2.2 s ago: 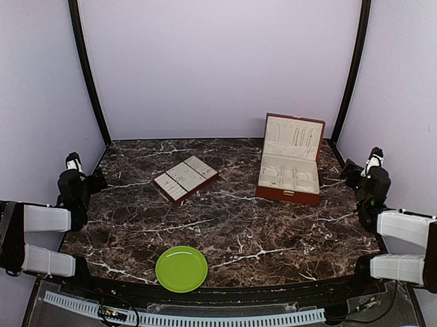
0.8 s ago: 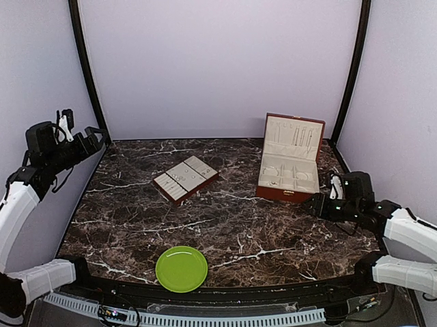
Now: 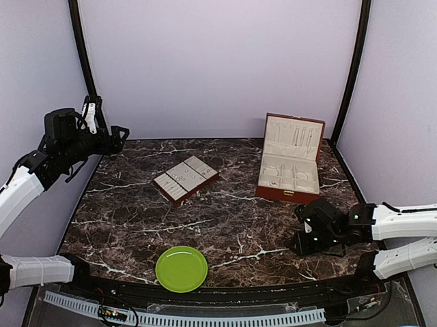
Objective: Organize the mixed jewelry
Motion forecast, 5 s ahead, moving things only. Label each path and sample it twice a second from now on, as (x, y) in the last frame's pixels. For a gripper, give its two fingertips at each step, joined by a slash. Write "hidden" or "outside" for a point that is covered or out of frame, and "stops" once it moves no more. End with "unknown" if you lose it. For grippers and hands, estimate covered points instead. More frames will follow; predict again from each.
robot's right gripper: (290, 247)/(298, 245) (291, 250)/(297, 248) (293, 251)/(298, 249) (297, 250)/(301, 249) (294, 250)/(297, 249) (295, 248)/(296, 248) (289, 238)/(290, 238) (285, 203)/(285, 203) (286, 164)/(287, 164) (290, 167)/(290, 167) (284, 165)/(285, 165)

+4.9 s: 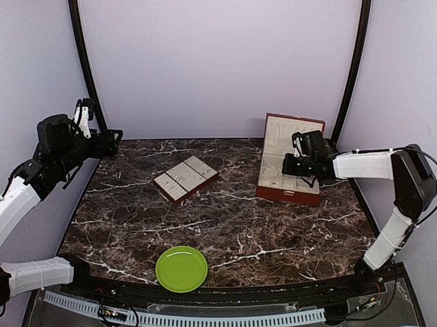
robot's right gripper: (285, 165)/(285, 165) (285, 165)/(285, 165) (287, 168)/(287, 168) (288, 169)/(288, 169) (285, 169)/(286, 169) (284, 170)/(286, 170) (285, 168)/(288, 169) (298, 158)/(305, 160) (316, 195)/(326, 198) (319, 218)/(328, 222) (318, 225)/(323, 227)

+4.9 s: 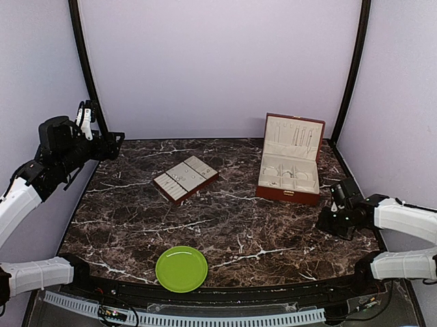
thin chain bracelet: (326, 235) (326, 235) (326, 235) (325, 235) (322, 231) (308, 206) (295, 185) (290, 180) (287, 184) stops
robot's right gripper: (318, 224)/(324, 227) (319, 228)/(324, 230) (318, 227)/(321, 228) (318, 228)/(322, 229) (318, 222)/(319, 222) (309, 194)/(310, 195) (297, 167)/(298, 167) (292, 168)/(293, 168) (289, 175)/(290, 176) (288, 174)/(293, 175) (271, 171)/(277, 172)

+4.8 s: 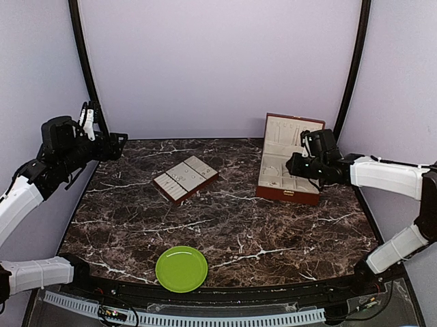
jewelry tray with cream lining: (186, 179) (186, 179) (186, 179) (186, 179) (186, 179) (186, 179) (186, 179) (190, 179) (199, 184) (208, 193) (217, 203)
robot's right gripper: (286, 165)/(292, 166) (243, 190)/(249, 189) (216, 178)/(222, 176) (214, 171)/(218, 170) (213, 169)/(218, 168) (213, 169)/(218, 168) (215, 172)/(218, 171) (219, 174)/(220, 173) (232, 182)/(232, 182) (240, 196)/(240, 195) (249, 212)/(250, 211)

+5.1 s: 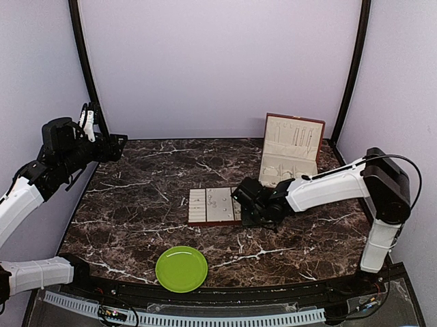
robot's left gripper: (102, 135)/(127, 137) (104, 137)/(128, 139) (112, 152)/(131, 150) (140, 213)/(151, 209) (155, 229)/(164, 226) (166, 227)/(173, 225) (165, 230)/(171, 228) (167, 230)/(170, 229) (168, 225)/(169, 225) (171, 214)/(171, 214) (192, 189)/(193, 189)
robot's right gripper: (251, 216)/(252, 215) (250, 213)/(261, 213) (263, 202)/(275, 202) (271, 188)/(281, 187) (275, 188)/(284, 185) (275, 189)/(285, 187) (276, 189)/(286, 187) (277, 188)/(287, 186) (277, 188)/(287, 187) (278, 189)/(288, 187) (270, 190)/(277, 188)

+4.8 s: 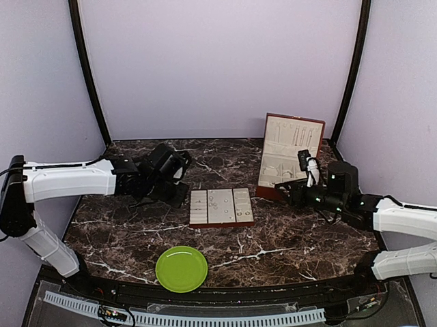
small gold ring: hidden hidden (217, 207) (219, 210) (219, 211) (220, 212) (235, 202) (239, 202) (238, 210) (232, 217) (232, 219)
robot's left gripper: (182, 194)/(183, 194) (205, 189)/(206, 189) (217, 204)/(217, 205) (219, 207)/(219, 208) (219, 207)/(219, 208) (218, 204)/(220, 209) (206, 182)/(218, 205) (223, 191)/(227, 210) (230, 208)/(228, 224) (231, 216)/(229, 226) (231, 218)/(230, 223)
robot's right gripper: (276, 187)/(284, 185) (243, 201)/(250, 200) (222, 213)/(230, 213) (220, 213)/(227, 212) (219, 213)/(223, 213) (220, 213)/(221, 213) (238, 202)/(239, 202) (243, 203)/(243, 203) (242, 214)/(242, 213) (236, 220)/(236, 220) (234, 224)/(234, 224)

